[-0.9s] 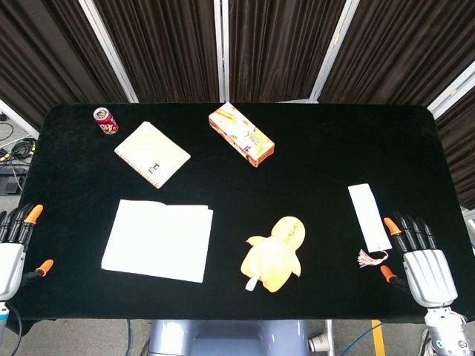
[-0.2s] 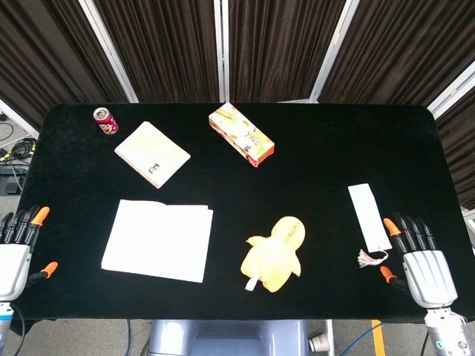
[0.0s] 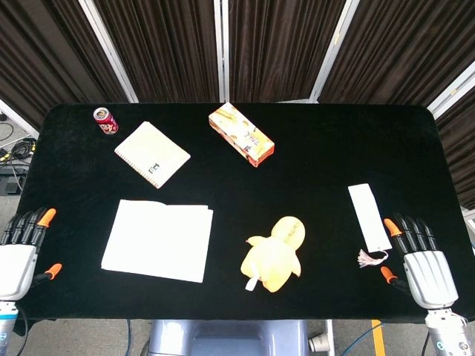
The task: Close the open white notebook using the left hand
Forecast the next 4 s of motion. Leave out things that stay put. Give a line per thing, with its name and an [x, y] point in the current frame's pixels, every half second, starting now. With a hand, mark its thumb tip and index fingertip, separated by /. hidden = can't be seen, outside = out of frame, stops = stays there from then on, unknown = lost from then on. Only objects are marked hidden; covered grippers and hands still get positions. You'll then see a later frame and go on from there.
white notebook with blank pages: [158, 240] [158, 240] [158, 240] [158, 240] [159, 239] [163, 235] [171, 228] [182, 239] [182, 239]
left robot hand: [59, 266]/[53, 210] [91, 278]/[102, 228] [111, 282]/[129, 237] [117, 277]/[136, 236] [121, 272]/[140, 234] [124, 266]/[143, 229] [133, 258]/[152, 222] [148, 255]/[165, 225] [119, 256]/[132, 220]

